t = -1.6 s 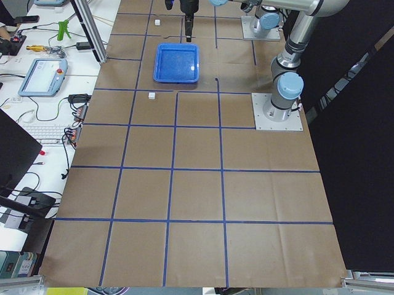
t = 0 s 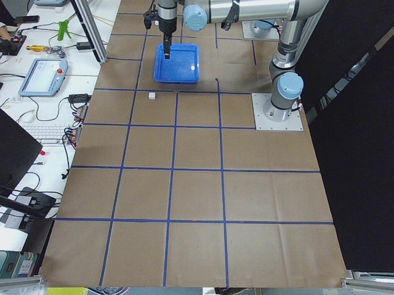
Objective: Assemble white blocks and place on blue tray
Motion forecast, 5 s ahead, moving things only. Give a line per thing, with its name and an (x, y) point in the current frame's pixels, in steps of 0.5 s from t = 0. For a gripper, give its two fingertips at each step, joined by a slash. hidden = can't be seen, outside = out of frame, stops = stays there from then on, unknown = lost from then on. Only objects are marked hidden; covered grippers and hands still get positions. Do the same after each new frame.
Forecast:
white block: (152, 95) (152, 95) (152, 95) (152, 95) (156, 86) (161, 74) (168, 69) (176, 65) (180, 64) stops
white block: (158, 22) (158, 22) (158, 22) (158, 22) hidden hidden hidden (157, 21) (156, 15) (159, 12) (164, 13)
robot's left gripper: (168, 57)/(169, 46) (152, 81)/(153, 69) (151, 97)/(153, 86) (150, 100)/(152, 90) (151, 96)/(152, 92) (160, 76)/(162, 72) (174, 59)/(178, 56) (176, 63)/(181, 62) (179, 65)/(184, 65) (180, 66)/(186, 65) (175, 54)/(189, 54)
robot's right gripper: outside outside outside (167, 5)/(154, 4) (164, 17)/(152, 15) (165, 21)/(153, 20) (165, 22)/(156, 22) (162, 22)/(158, 22) (161, 15)/(156, 15) (163, 12)/(158, 12) (172, 15)/(167, 15)

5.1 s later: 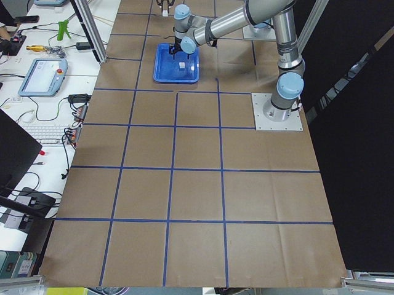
white block: (165, 13) (167, 26) (169, 38) (174, 49) (178, 58) (179, 59) (180, 60) stops
robot's left gripper: (175, 52)/(189, 51) (181, 35)/(197, 31) (185, 35)/(197, 26) (181, 44)/(184, 33) stops
robot's right gripper: (173, 16)/(168, 16) (174, 28)/(169, 27) (174, 43)/(169, 42) (180, 55)/(175, 54) (183, 59)/(177, 58) (185, 61)/(179, 60) (185, 61)/(180, 61) stops

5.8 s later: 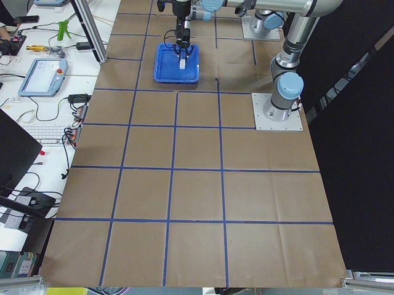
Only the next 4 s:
robot's right gripper: (187, 63)/(182, 62) (188, 63)/(181, 62) (188, 62)/(180, 61) (186, 57)/(173, 55) (183, 48)/(170, 46) (182, 30)/(170, 28) (182, 12)/(175, 6) outside outside

